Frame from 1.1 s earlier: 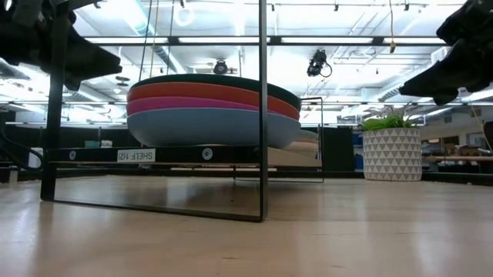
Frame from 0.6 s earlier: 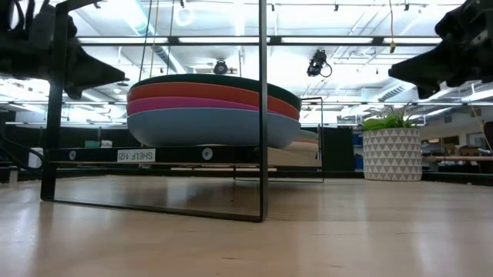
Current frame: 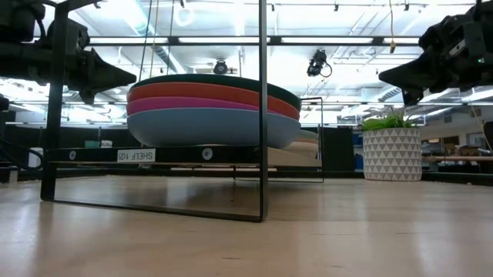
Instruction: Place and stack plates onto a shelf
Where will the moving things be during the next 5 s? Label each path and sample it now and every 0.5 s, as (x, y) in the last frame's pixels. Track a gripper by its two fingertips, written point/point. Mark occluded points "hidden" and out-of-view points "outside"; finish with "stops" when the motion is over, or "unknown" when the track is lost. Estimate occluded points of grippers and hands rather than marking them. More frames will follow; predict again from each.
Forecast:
robot's right gripper: (378, 76)/(377, 77) (372, 87)/(372, 87) stops

